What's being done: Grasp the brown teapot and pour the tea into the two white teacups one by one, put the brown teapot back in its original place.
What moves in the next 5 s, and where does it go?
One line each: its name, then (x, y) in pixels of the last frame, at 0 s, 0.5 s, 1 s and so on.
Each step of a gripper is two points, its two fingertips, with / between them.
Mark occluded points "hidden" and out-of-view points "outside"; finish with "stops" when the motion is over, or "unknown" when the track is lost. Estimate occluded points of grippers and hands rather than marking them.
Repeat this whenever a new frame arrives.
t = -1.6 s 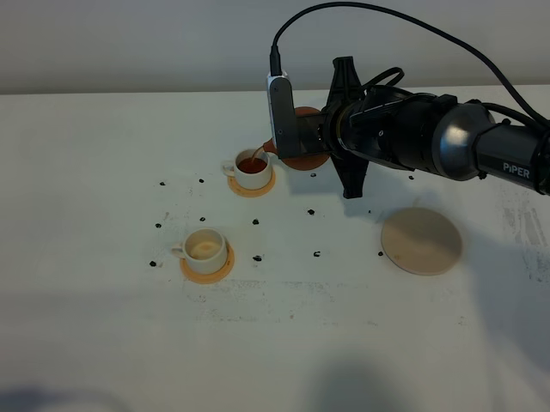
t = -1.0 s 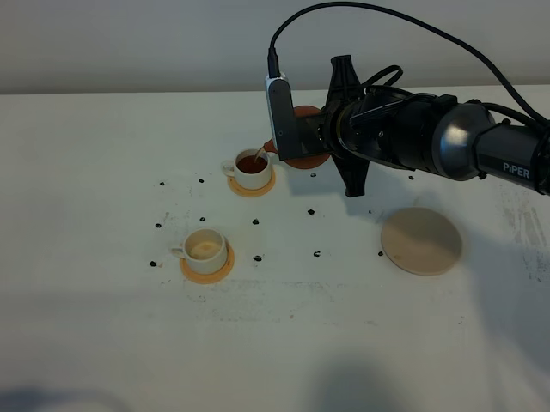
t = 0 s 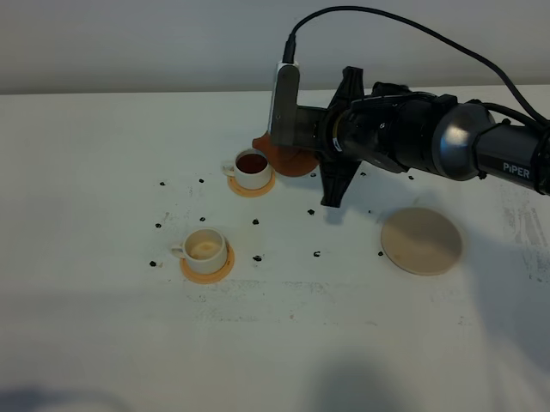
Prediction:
brown teapot: (294, 146) (297, 139) (300, 138) (302, 145) (296, 151) (288, 158) (279, 166) (269, 204) (258, 242) (255, 245) (256, 235)
black robot gripper: (322, 151)/(325, 140) (324, 147)/(329, 137) (326, 148)/(333, 139) (326, 155)/(333, 146) (322, 161)/(329, 152) (315, 170)/(322, 160) (309, 178)/(315, 168) (300, 217)/(305, 206) (292, 250)/(296, 239) (290, 252)/(293, 240) (290, 242)/(293, 230)

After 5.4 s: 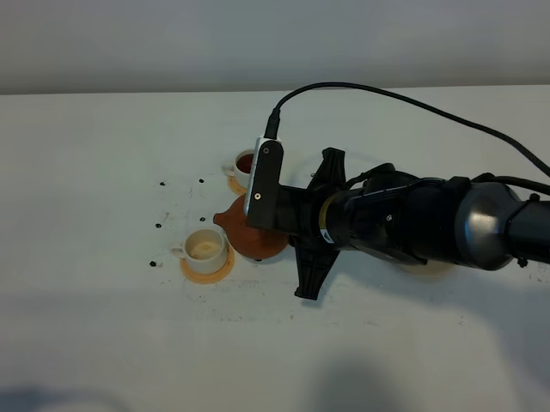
brown teapot: (256, 227) (252, 225) (247, 228) (255, 227) (257, 220) (257, 214) (254, 214) (252, 215) (251, 214) (250, 214) (247, 211)
black robot gripper: (290, 233)/(293, 221) (288, 231)/(289, 219) (283, 233)/(284, 221) (289, 231)/(289, 219) (291, 224)/(290, 212) (291, 218)/(290, 206) (289, 218)/(287, 206) (287, 218)/(284, 206) (287, 216)/(283, 204) (285, 215)/(281, 203) (282, 213)/(278, 201)

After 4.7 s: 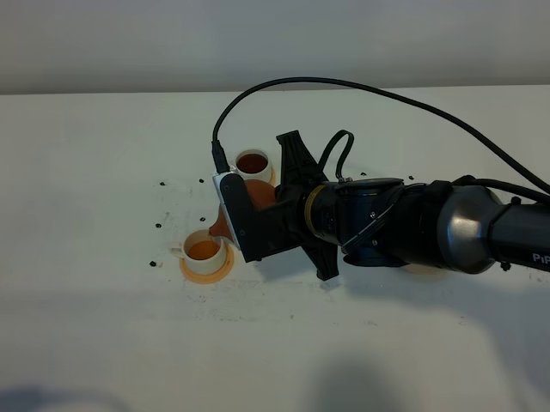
brown teapot: (249, 214) (244, 209) (242, 206) stops
black robot gripper: (284, 215)/(280, 203) (280, 211)/(276, 199) (278, 208)/(273, 196) (276, 207)/(272, 196) stops

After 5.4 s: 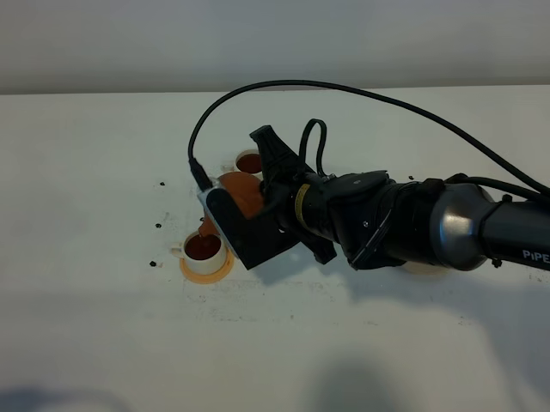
brown teapot: (238, 206) (247, 200) (292, 160) (289, 203) (284, 225) (321, 201) (366, 196) (400, 215) (425, 229) stops
black robot gripper: (273, 206)/(267, 195) (281, 206)/(281, 194) (319, 174)/(326, 164) (316, 221)/(323, 211) (310, 244)/(318, 234) (344, 223)/(354, 216) (384, 222)/(394, 218) (411, 244)/(422, 241) (432, 260)/(443, 259) (431, 259)/(443, 258) (470, 241)/(491, 240)

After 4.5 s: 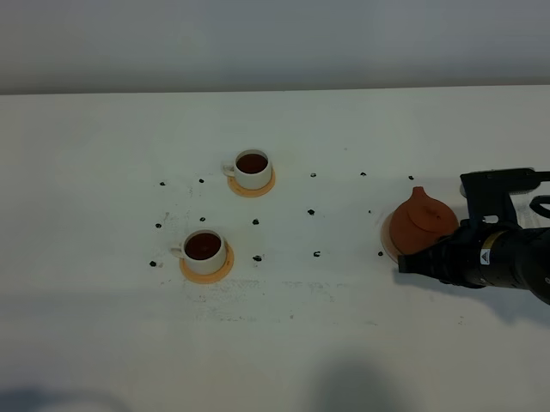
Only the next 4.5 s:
black robot gripper: (430, 260)/(441, 259) (469, 242)/(489, 241) (508, 224)/(538, 222) outside outside outside outside outside outside outside

